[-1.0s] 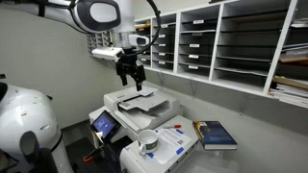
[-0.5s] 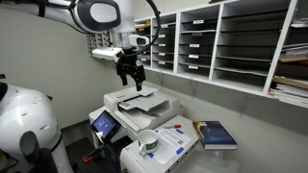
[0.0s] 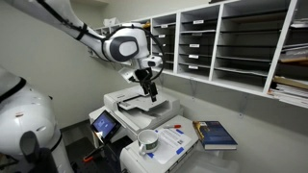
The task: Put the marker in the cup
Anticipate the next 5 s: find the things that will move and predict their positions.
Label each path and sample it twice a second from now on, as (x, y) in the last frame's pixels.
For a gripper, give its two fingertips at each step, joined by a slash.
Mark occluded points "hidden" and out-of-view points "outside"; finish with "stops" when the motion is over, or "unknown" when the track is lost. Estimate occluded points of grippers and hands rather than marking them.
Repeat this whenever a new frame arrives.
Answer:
white marker with red cap: (172, 127) (172, 127) (172, 127) (172, 127) (172, 127) (172, 127) (174, 126) (173, 125) (152, 121) (140, 128) (145, 138)
gripper: (154, 100)/(147, 94) (166, 112)/(163, 106) (170, 121)/(167, 114) (170, 126)/(169, 120) (171, 128)/(170, 122) (171, 129)/(171, 126) (174, 127)/(173, 126) (172, 126)/(172, 125) (149, 122)/(149, 120) (138, 127)/(138, 126) (145, 132)/(147, 129)

